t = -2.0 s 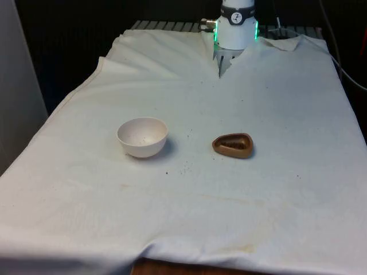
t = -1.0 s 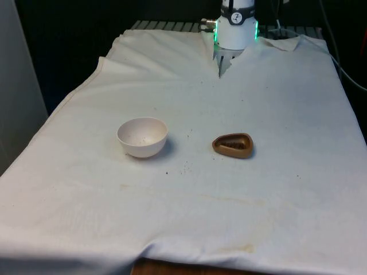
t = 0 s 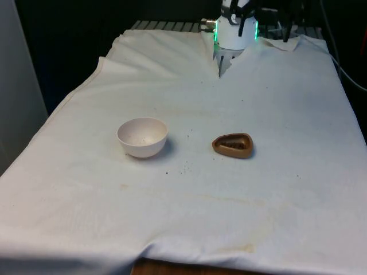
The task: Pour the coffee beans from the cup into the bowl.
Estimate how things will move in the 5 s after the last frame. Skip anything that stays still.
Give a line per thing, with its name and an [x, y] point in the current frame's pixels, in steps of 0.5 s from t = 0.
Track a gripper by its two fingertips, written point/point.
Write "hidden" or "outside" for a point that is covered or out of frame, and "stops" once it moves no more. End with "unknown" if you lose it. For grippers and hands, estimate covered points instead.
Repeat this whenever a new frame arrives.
black robot gripper: [240, 36]/[285, 41] [250, 47]/[295, 53] [250, 58]/[295, 63] [246, 78]/[290, 82] [242, 99]/[285, 102] [241, 112]/[284, 115] [241, 124]/[282, 126] [240, 136]/[281, 138] [239, 140]/[280, 142] [238, 142]/[278, 144] [236, 144]/[276, 147]

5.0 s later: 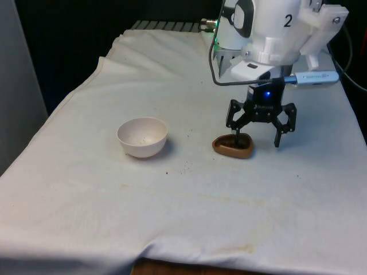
brown wooden cup: [234, 146] [237, 146] [239, 146] [238, 144] [235, 137] [228, 125] [216, 113] [200, 106] [189, 101] [173, 99] [162, 97]
dark coffee beans: [233, 146] [236, 146] [237, 146] [236, 144] [234, 136] [227, 125] [216, 113] hidden hidden hidden hidden
black robot gripper: [236, 144]/[276, 147] [247, 146]/[266, 149] [253, 147]/[259, 150] [252, 145]/[259, 148] [250, 138]/[257, 141] [244, 126]/[251, 129] [232, 115]/[239, 117] [216, 107]/[223, 110] [205, 102]/[212, 104] [188, 99]/[196, 101] [177, 95]/[185, 97]

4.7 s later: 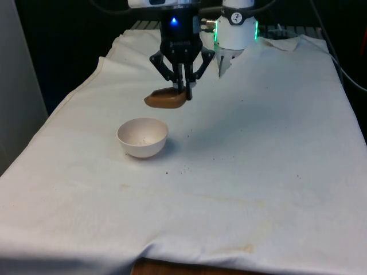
brown wooden cup: [166, 98] [159, 96] [153, 94] [145, 92] [140, 91] [140, 92] [145, 93] [151, 93] [156, 93] [157, 93] [153, 92]
black robot gripper: [181, 98]/[189, 100] [174, 94]/[182, 95] [166, 90]/[174, 90] [158, 86]/[166, 86] [153, 85]/[160, 84] [152, 85]/[159, 84] [156, 85]/[163, 84] [162, 85]/[168, 83] [167, 84]/[173, 82] [167, 83]/[172, 80] [161, 80]/[167, 77]

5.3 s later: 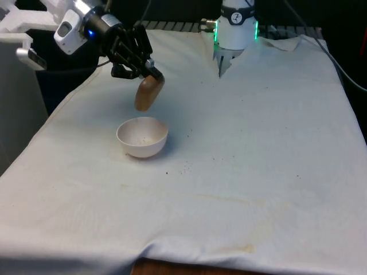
brown wooden cup: [149, 92] [143, 89] [140, 85] [140, 81] [140, 77] [140, 72] [140, 68] [139, 68] [142, 69] [149, 76] [157, 85]
dark coffee beans: hidden hidden [138, 136] [140, 138] [142, 141] stops
black robot gripper: [157, 79]/[162, 76] [149, 76]/[154, 73] [146, 70]/[150, 67] [144, 65]/[148, 62] [143, 59]/[147, 56] [142, 53]/[145, 50] [141, 48]/[144, 44] [140, 48]/[143, 44] [143, 49]/[146, 46] [150, 56]/[154, 53] [159, 68]/[164, 65]

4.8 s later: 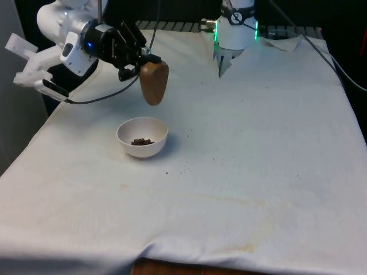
brown wooden cup: [154, 81] [162, 91] [171, 100] [175, 102] [180, 104] [185, 107] [188, 111] [192, 115] [195, 120] [197, 124] [202, 125]
black robot gripper: [156, 63]/[160, 60] [165, 74]/[169, 72] [174, 84]/[179, 81] [180, 86]/[186, 84] [186, 89]/[192, 87] [192, 92]/[198, 89] [196, 97]/[202, 95] [201, 103]/[207, 101] [204, 109]/[211, 107] [208, 114]/[215, 113] [213, 115]/[220, 114]

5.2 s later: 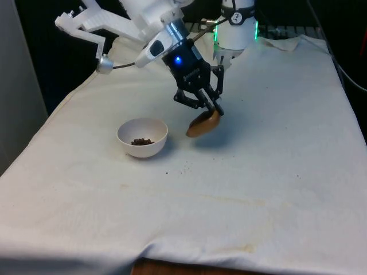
brown wooden cup: [204, 124] [205, 125] [205, 128] [205, 130] [204, 130] [204, 130] [204, 131] [205, 137] stops
black robot gripper: [215, 114]/[222, 114] [218, 117]/[225, 118] [218, 121]/[226, 122] [218, 124]/[226, 125] [217, 126]/[225, 127] [217, 127]/[224, 129] [217, 128]/[224, 130] [210, 128]/[231, 129] [202, 128]/[239, 124] [203, 117]/[241, 113] [204, 107]/[244, 101]

